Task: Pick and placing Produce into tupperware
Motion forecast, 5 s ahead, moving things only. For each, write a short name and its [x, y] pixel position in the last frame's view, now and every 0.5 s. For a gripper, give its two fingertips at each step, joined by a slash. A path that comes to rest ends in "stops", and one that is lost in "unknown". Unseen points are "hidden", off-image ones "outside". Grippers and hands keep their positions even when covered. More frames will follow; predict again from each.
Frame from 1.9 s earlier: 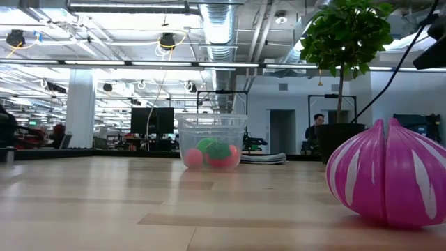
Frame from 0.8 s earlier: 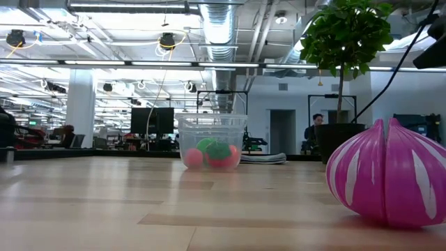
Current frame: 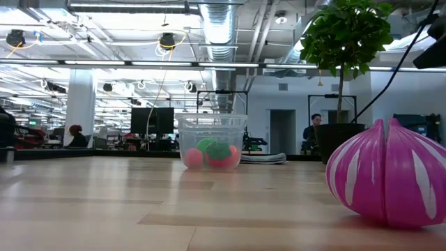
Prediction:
peach-colored toy produce: hidden [8, 10] [58, 7] [107, 4] [149, 1] [169, 18] [179, 52] [206, 60] [238, 61] [267, 66] [252, 89]
robot's left gripper: outside [13, 45]/outside [91, 29]/[89, 22] [135, 22]/[142, 22] [155, 9]/[168, 10] [171, 28]/[188, 30] [176, 62]/[193, 70] [180, 64]/[198, 72] [224, 64]/[245, 68] [266, 74]/[281, 76] [254, 100]/[264, 106]
robot's right gripper: outside/[417, 64] outside/[417, 64] outside/[418, 64] outside/[420, 69] outside/[420, 70] outside/[421, 70] outside/[439, 65] outside/[438, 65] outside/[438, 66] outside outside

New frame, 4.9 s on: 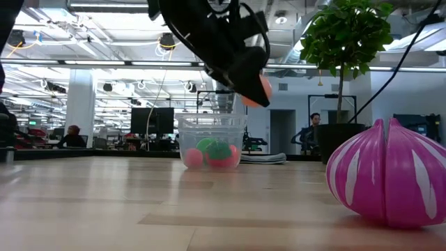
peach-colored toy produce: [256, 91] [235, 82] [220, 98] [215, 105] [213, 117] [208, 137] [206, 144] stops
robot's left gripper: [255, 97]/[265, 103] [235, 90]/[241, 94] [217, 110]/[221, 111] [217, 116]/[221, 114] [218, 116]/[221, 114] [212, 124]/[217, 123] [217, 103]/[220, 94] [162, 66]/[157, 45] [121, 64]/[96, 33] [94, 68]/[59, 40] [96, 65]/[65, 38]
robot's right gripper: outside outside outside outside outside outside outside outside outside/[444, 72] outside outside

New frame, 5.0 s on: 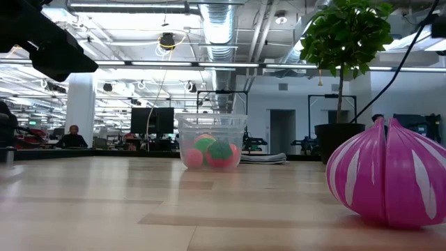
green toy bell pepper: hidden hidden hidden hidden hidden hidden hidden hidden hidden [436, 108] [405, 94]
robot's left gripper: [96, 65]/[65, 38] [98, 66]/[68, 39] [99, 66]/[70, 41] [100, 66]/[72, 42] [100, 68]/[72, 44] [99, 68]/[72, 45] [99, 68]/[72, 45] [99, 69]/[72, 45] [99, 69]/[72, 45] [99, 70]/[72, 47] [98, 72]/[71, 50]
robot's right gripper: outside outside outside outside outside outside outside outside outside outside/[425, 121] [420, 99]/[395, 108]

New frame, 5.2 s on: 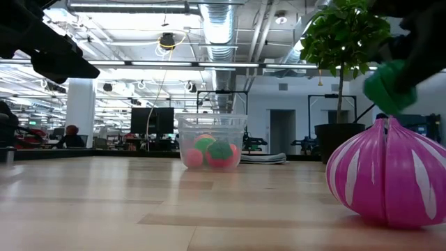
green toy bell pepper: [390, 87] [353, 66] [347, 55] [341, 43] [318, 50] [292, 62] [252, 76] [228, 96] [224, 113] [225, 131] [226, 137]
robot's left gripper: [98, 72]/[71, 50] [90, 69]/[57, 45] [78, 63]/[36, 36] [76, 62]/[32, 34] [75, 64]/[32, 36] [77, 65]/[36, 39] [81, 64]/[43, 40] [81, 64]/[43, 40] stops
robot's right gripper: [399, 91]/[379, 100] [355, 68]/[345, 76] [345, 48]/[339, 56] [335, 37]/[335, 44] [322, 63]/[324, 72] [286, 60]/[288, 70] [249, 70]/[252, 80] [221, 101]/[225, 108] [221, 97]/[225, 104] [222, 100]/[226, 107] [221, 95]/[224, 104]

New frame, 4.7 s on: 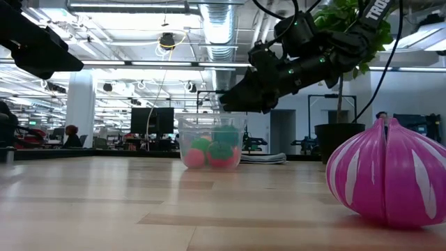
robot's left gripper: [82, 64]/[47, 39] [81, 65]/[47, 41] [84, 97]/[65, 76] [89, 81]/[66, 59] [90, 78]/[67, 54] [91, 77]/[70, 53] [92, 77]/[73, 53] stops
robot's right gripper: [222, 99]/[226, 107] [222, 81]/[221, 93] [270, 49]/[256, 67] [351, 57]/[320, 74] [419, 41]/[358, 67] outside/[372, 95] [443, 44]/[352, 71] [422, 71]/[337, 91] outside/[332, 123] [431, 112]/[317, 129] [443, 100]/[319, 127]

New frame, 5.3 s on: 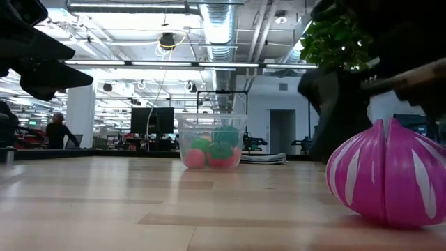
purple striped toy onion: [391, 176] [382, 173] [380, 173] [375, 172] [372, 172] [362, 170] [359, 160] [327, 116] [268, 71] [239, 70] [231, 74]
robot's left gripper: [92, 78]/[73, 56] [91, 80]/[73, 57] [91, 80]/[73, 58] [91, 80]/[73, 57] [91, 81]/[73, 59] [91, 81]/[73, 59] [91, 81]/[73, 59] [91, 82]/[73, 60] [90, 83]/[71, 62] [89, 86]/[69, 65] [89, 87]/[68, 68]
robot's right gripper: outside/[318, 149] [439, 170]/[311, 170] [412, 172]/[304, 172] [417, 174]/[308, 176] [411, 193]/[304, 191] [399, 196]/[309, 193] [400, 195]/[311, 191] [348, 130]/[286, 142] [262, 63]/[239, 79] [230, 77]/[225, 85] [218, 73]/[219, 81]

